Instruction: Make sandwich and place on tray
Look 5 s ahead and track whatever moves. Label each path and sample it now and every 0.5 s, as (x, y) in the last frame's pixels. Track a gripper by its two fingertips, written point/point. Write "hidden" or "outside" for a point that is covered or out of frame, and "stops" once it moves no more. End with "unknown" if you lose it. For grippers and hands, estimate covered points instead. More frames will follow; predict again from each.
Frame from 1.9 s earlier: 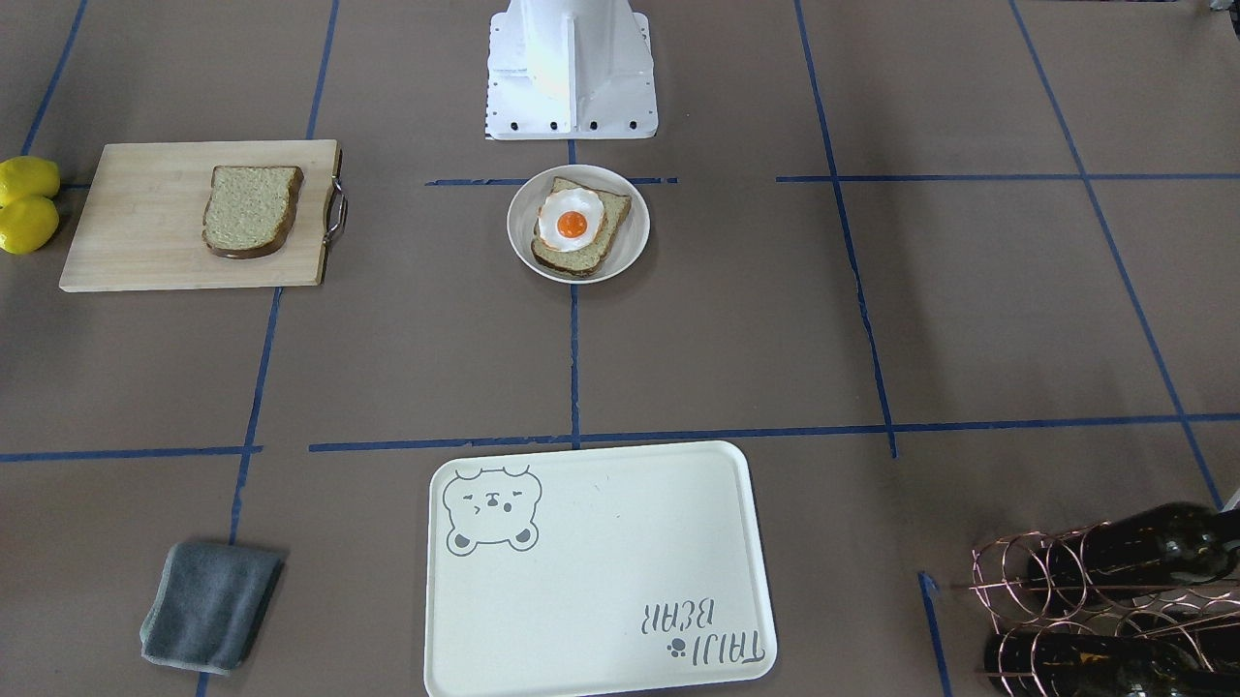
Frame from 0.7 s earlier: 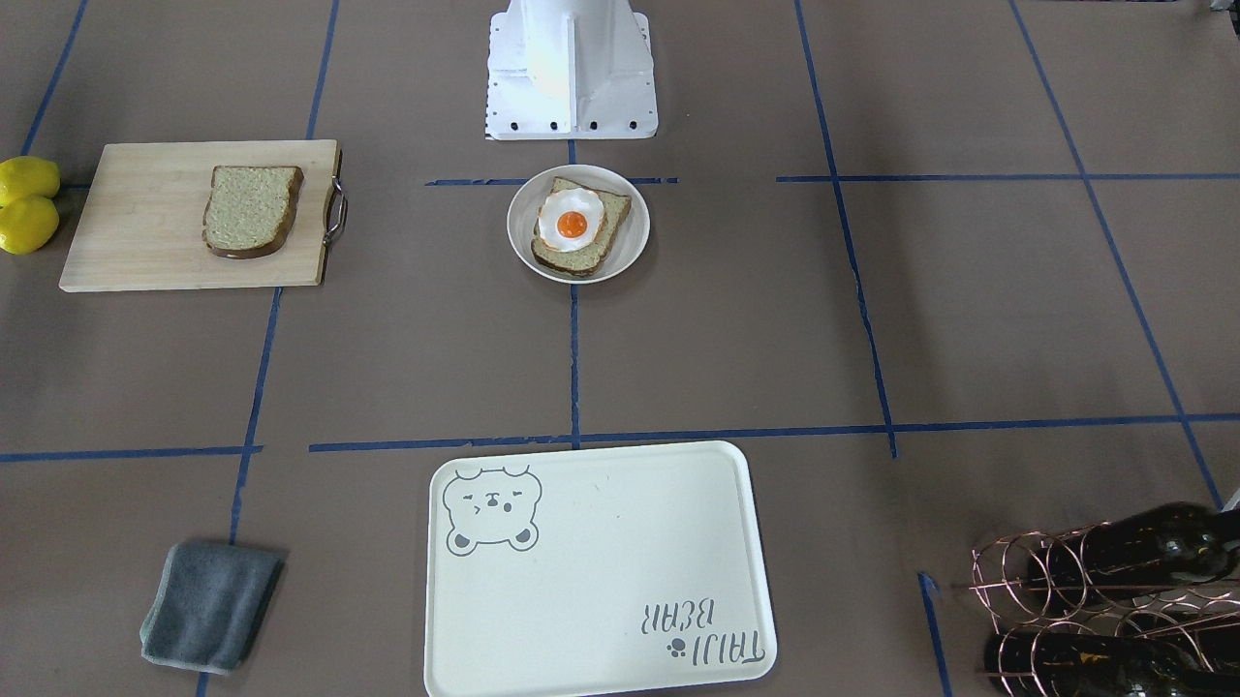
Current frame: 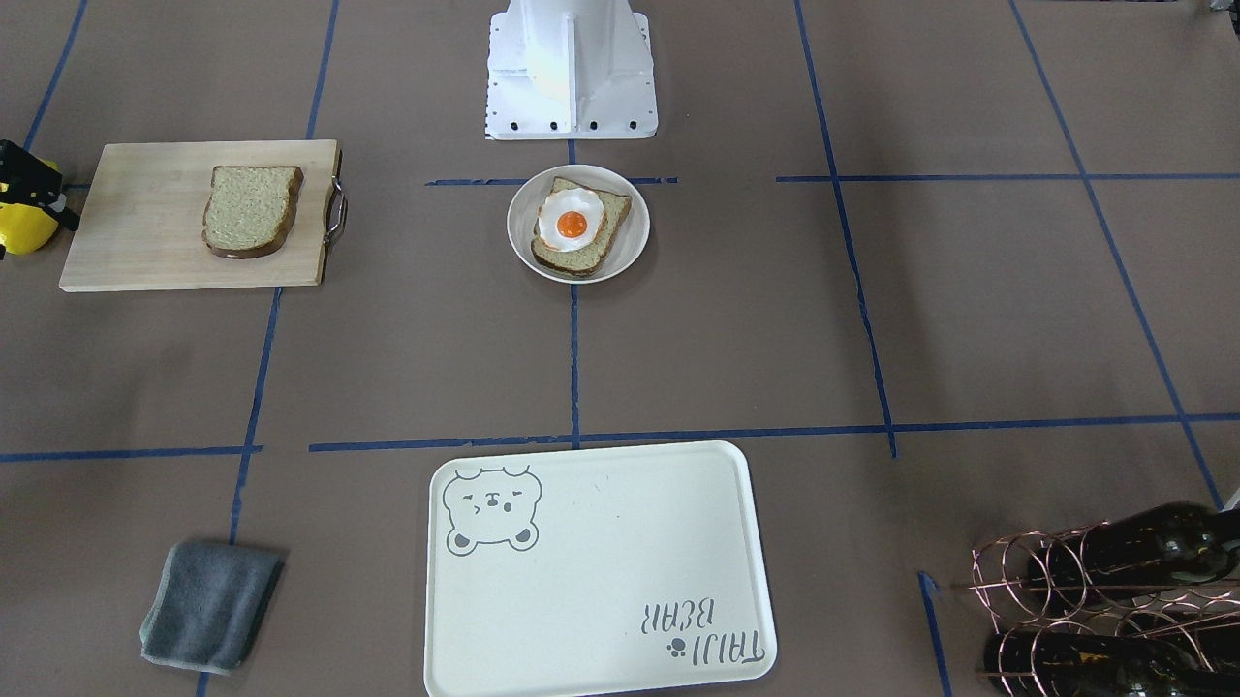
plain bread slice: (252, 209) (252, 209) (252, 209) (252, 209) (252, 209) (252, 209) (258, 206) (266, 203) (278, 200) (351, 201) (424, 203)
robot's right gripper: (74, 224)/(3, 252) (165, 210)/(107, 229) (232, 220)/(182, 230) (226, 210)/(198, 215) (234, 207)/(206, 213) (232, 207)/(206, 212) (220, 210)/(216, 211) (220, 211)/(216, 212) (240, 195)/(238, 196) (285, 179)/(283, 180) (380, 193)/(378, 194)

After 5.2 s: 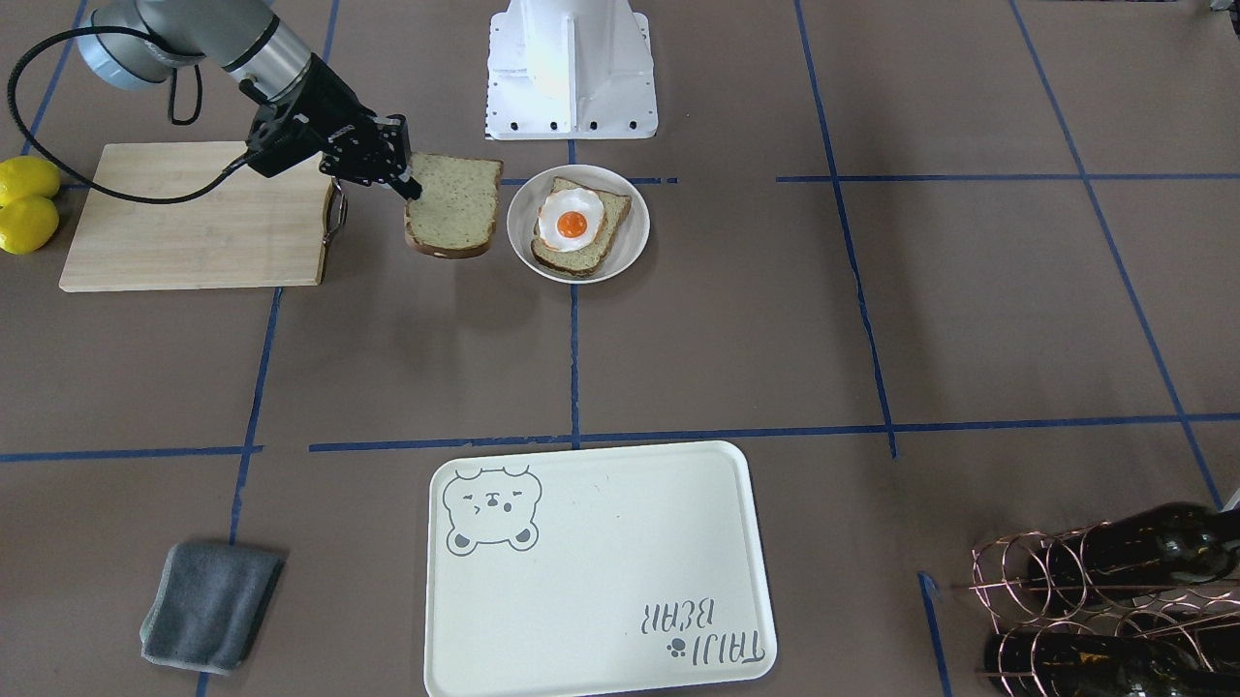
plain bread slice: (453, 203) (545, 206) (580, 209) stops
robot's left gripper: outside outside outside outside outside outside outside outside (1234, 269)/(1157, 234) (1048, 252)/(980, 221) (813, 222)/(755, 204)
robot's right gripper: (422, 200)/(420, 201) (526, 202)/(524, 202) (556, 200)/(553, 201) (553, 202)/(551, 202) (558, 202)/(543, 204) (556, 207)/(509, 214) (481, 248)/(415, 256) (275, 295)/(194, 314) (37, 283)/outside outside outside

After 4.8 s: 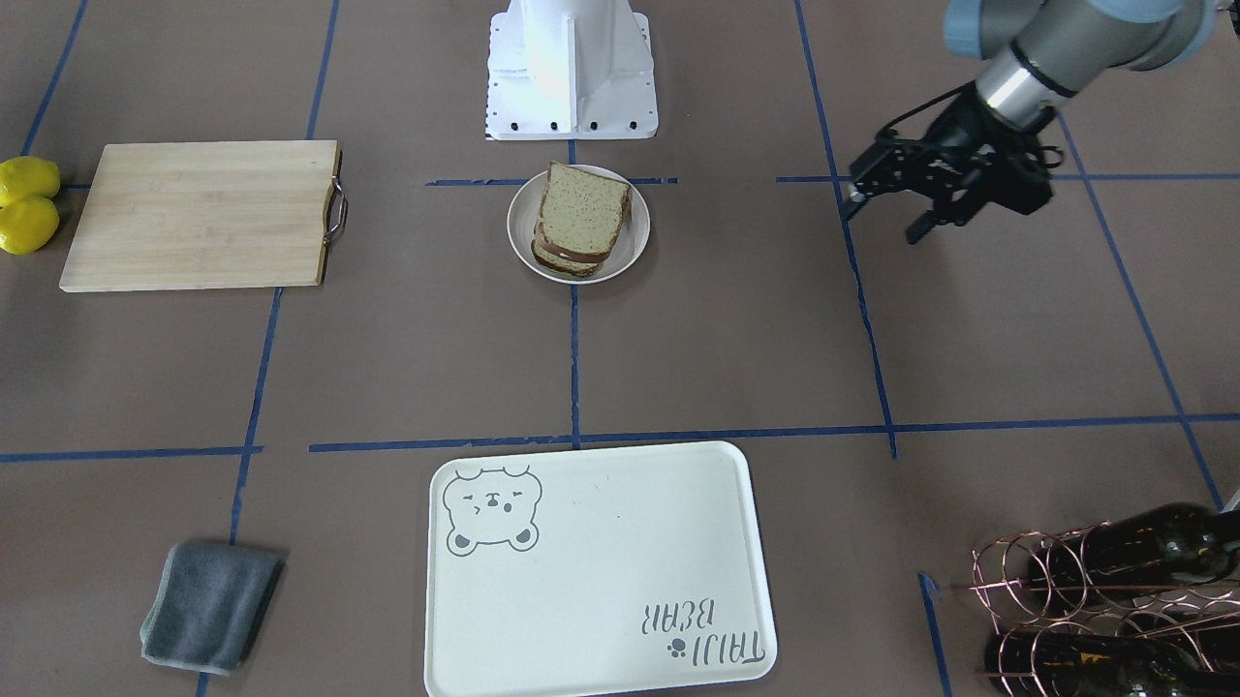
plain bread slice: (583, 213) (583, 213) (583, 213) (583, 213) (583, 213) (583, 215) (577, 209) (576, 213) (602, 264) (609, 334) (599, 423)
round white plate: (577, 225) (577, 225) (577, 225) (577, 225) (577, 225) (579, 226) (573, 222) (572, 227) (598, 279) (607, 350) (601, 438)
bread slice with egg topping: (579, 227) (579, 227) (579, 227) (579, 227) (579, 227) (579, 228) (574, 224) (574, 229) (598, 282) (607, 353) (601, 442)
robot's left gripper: (904, 240)/(844, 217) (739, 205)/(684, 191) (689, 225)/(646, 218) (669, 231)/(641, 226) (658, 229)/(635, 225) (645, 227)/(642, 226) (641, 222)/(639, 221) (639, 222)/(637, 222) (674, 262)/(672, 262) (699, 339)/(697, 339) (694, 420)/(691, 420)

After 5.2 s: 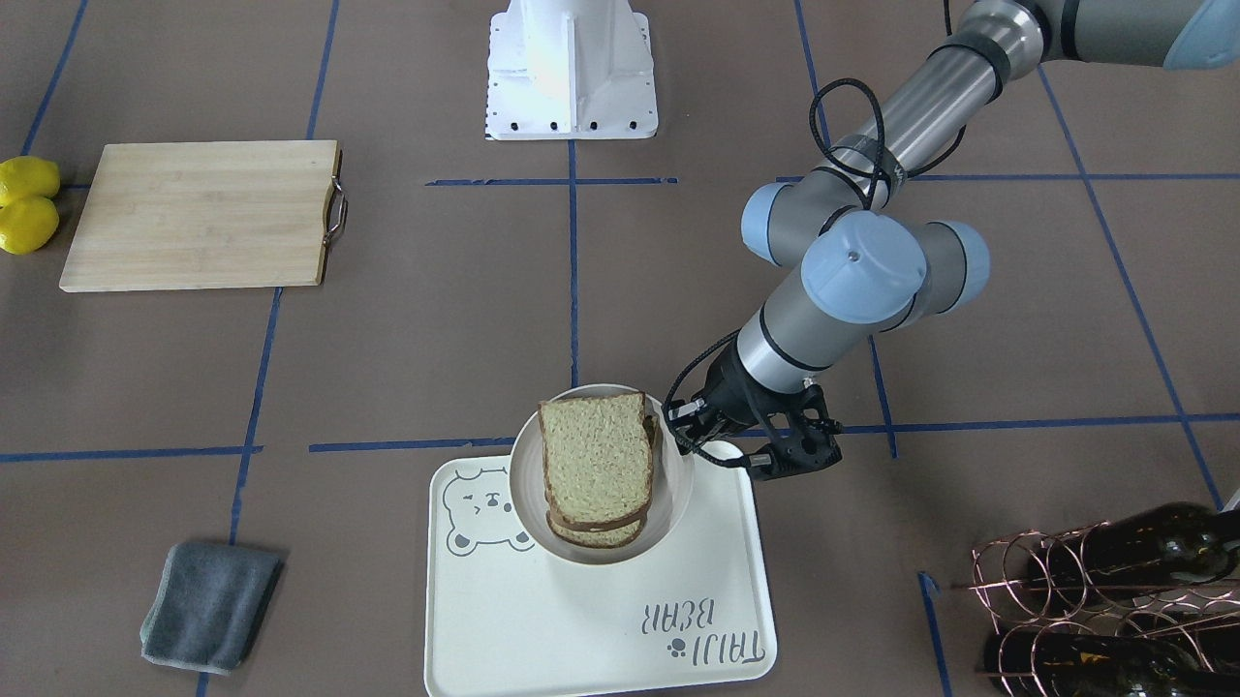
plain bread slice: (595, 459) (585, 508) (584, 529) (589, 533) stops
round white plate: (599, 474) (589, 522) (588, 543) (592, 547) stops
bread slice with egg topping: (599, 478) (589, 526) (588, 546) stops
robot's left gripper: (685, 448)/(682, 449) (668, 501)/(666, 502) (674, 518)/(671, 519) (686, 518)/(666, 523) (696, 513)/(643, 521) (713, 476)/(642, 476) (779, 402)/(710, 386) (946, 337)/(866, 311) (1194, 296)/(1106, 272) outside/(1236, 194) outside

